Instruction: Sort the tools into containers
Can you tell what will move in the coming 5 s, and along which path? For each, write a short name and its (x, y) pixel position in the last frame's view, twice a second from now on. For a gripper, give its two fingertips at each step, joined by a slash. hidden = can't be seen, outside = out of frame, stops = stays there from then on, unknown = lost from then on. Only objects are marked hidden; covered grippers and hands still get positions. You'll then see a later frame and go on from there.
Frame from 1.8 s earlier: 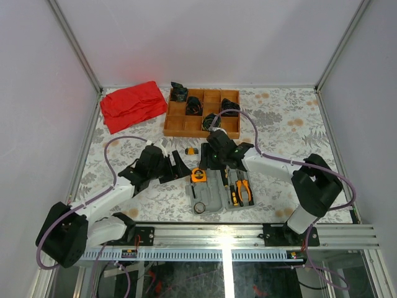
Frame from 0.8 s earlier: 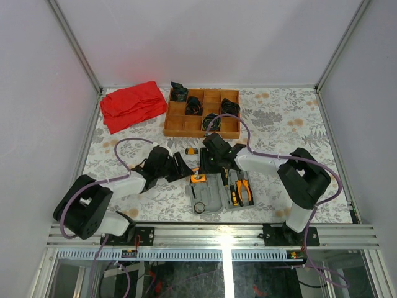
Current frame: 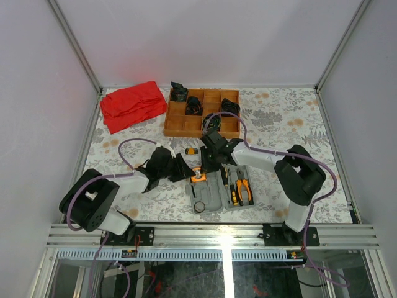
robot's left gripper: (190, 175)/(195, 173) (192, 174)/(196, 172) (194, 173)/(199, 171) (196, 171)/(200, 170) (195, 178)/(199, 177) (196, 189)/(200, 189) (196, 189)/(201, 189) (193, 186)/(201, 185) (194, 184)/(201, 181) (191, 182)/(198, 180) (192, 181)/(197, 179)
robot's right gripper: (202, 173)/(204, 172) (202, 173)/(205, 172) (204, 173)/(207, 172) (206, 172)/(209, 171) (204, 175)/(208, 174) (198, 177)/(205, 173) (204, 172)/(210, 168) (206, 178)/(212, 176) (205, 180)/(211, 178) (203, 178)/(208, 177) (202, 177)/(206, 176)

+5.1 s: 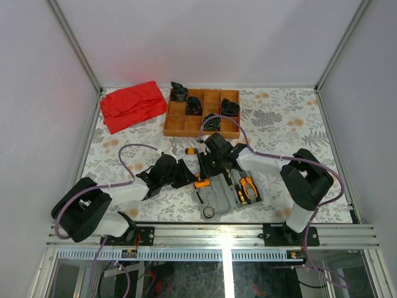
grey tool case: (227, 192) (227, 192) (227, 192) (227, 191) (226, 191) (225, 191) (225, 191) (222, 192) (218, 193) stops
orange tape measure: (201, 181) (201, 181) (201, 181) (201, 181) (200, 181) (199, 181) (199, 181) (197, 181) (193, 181) stops
robot's left gripper: (192, 181)/(197, 179) (192, 181)/(197, 179) (192, 181)/(197, 179) (192, 182)/(197, 180) (191, 182)/(195, 180) (183, 172)/(190, 169) (174, 167)/(181, 162) (172, 168)/(180, 164) (171, 164)/(179, 160) (161, 157)/(171, 154) (161, 161)/(171, 157)
robot's right gripper: (201, 178)/(207, 175) (204, 175)/(212, 172) (204, 181)/(208, 180) (206, 181)/(207, 181) (204, 182)/(206, 181) (201, 174)/(211, 170) (218, 186)/(228, 183) (216, 192)/(225, 190) (214, 180)/(224, 178) (202, 162)/(212, 156) (205, 172)/(214, 165)

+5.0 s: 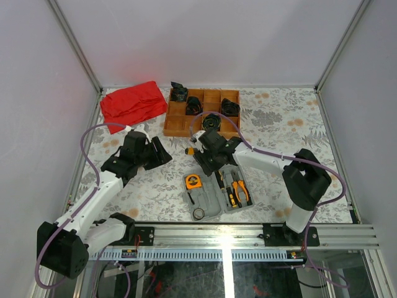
grey tool case: (218, 193) (217, 190) (215, 185) stops
orange tape measure: (193, 181) (193, 178) (192, 172) stops
robot's left gripper: (161, 161)/(171, 157) (160, 161)/(170, 157) (159, 162)/(168, 158) (157, 162)/(167, 158) (154, 161)/(164, 157) (154, 161)/(164, 157) (154, 161)/(164, 157) (154, 152)/(164, 149) stops
robot's right gripper: (205, 173)/(214, 166) (205, 172)/(214, 165) (205, 164)/(214, 156) (190, 151)/(197, 140) (187, 155)/(192, 143) (189, 156)/(192, 146) (191, 151)/(194, 145) (194, 147)/(199, 138) (190, 151)/(196, 141) (191, 153)/(196, 144) (194, 152)/(197, 146)

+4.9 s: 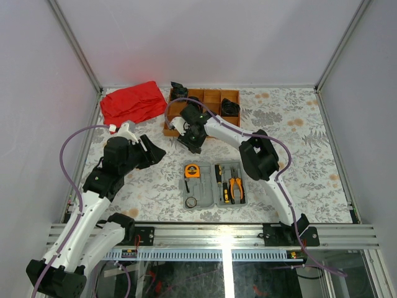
robot's left gripper: (154, 155)/(165, 151) (155, 155)/(165, 152) (162, 158)/(171, 155) (178, 165)/(186, 162) (185, 166)/(191, 163) (187, 165)/(190, 164) (186, 165)/(188, 165) (188, 168)/(190, 168) (192, 169)/(194, 169) stops
robot's right gripper: (194, 152)/(197, 146) (196, 154)/(200, 149) (201, 156)/(204, 150) (194, 165)/(198, 158) (191, 170)/(195, 163) (189, 170)/(193, 164) (188, 172)/(195, 161) (206, 166)/(219, 158) (206, 177)/(216, 168) (194, 181)/(201, 170) (195, 176)/(200, 169)

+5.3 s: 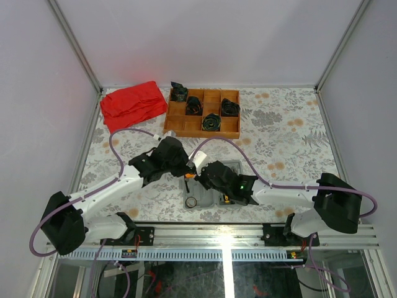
hex key set in orange holder: hidden (204, 171) (206, 185) (204, 175) (203, 169) (203, 164) (203, 164) (203, 163) (197, 170) (200, 191) (203, 193)
robot's left gripper: (193, 169)/(197, 167) (184, 162)/(193, 157) (182, 156)/(190, 153) (192, 160)/(198, 160) (199, 159)/(202, 159) (202, 157)/(203, 157) (203, 157)/(203, 157) (201, 155)/(201, 155) (195, 163)/(195, 163) (198, 186)/(198, 186) (201, 188)/(201, 188)
robot's right gripper: (197, 172)/(197, 172) (202, 170)/(202, 170) (207, 184)/(207, 184) (208, 173)/(208, 173) (204, 164)/(204, 164) (203, 163)/(203, 163) (206, 163)/(204, 161) (217, 175)/(218, 167) (224, 170)/(237, 160) (224, 169)/(240, 165) (226, 171)/(242, 169)

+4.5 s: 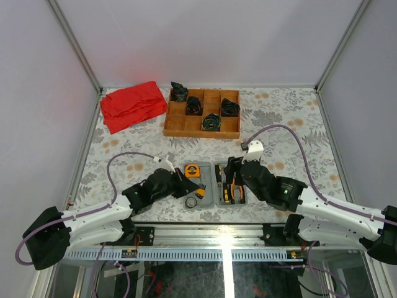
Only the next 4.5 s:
hex key set in orange holder: (200, 191) (203, 193) (205, 196) stops
robot's left gripper: (198, 186)/(198, 186) (201, 188)/(201, 188) (202, 192)/(203, 192) (204, 191)/(205, 191) (201, 191)/(206, 188) (189, 175)/(197, 171) (181, 177)/(190, 173) (181, 181)/(188, 178) (176, 179)/(184, 176) (180, 187)/(183, 185)
robot's right gripper: (225, 168)/(240, 165) (226, 171)/(242, 169) (227, 172)/(243, 169) (228, 173)/(244, 171) (229, 174)/(245, 172) (234, 173)/(254, 172) (243, 169)/(261, 175) (238, 176)/(254, 181) (238, 179)/(253, 183) (240, 180)/(251, 183)

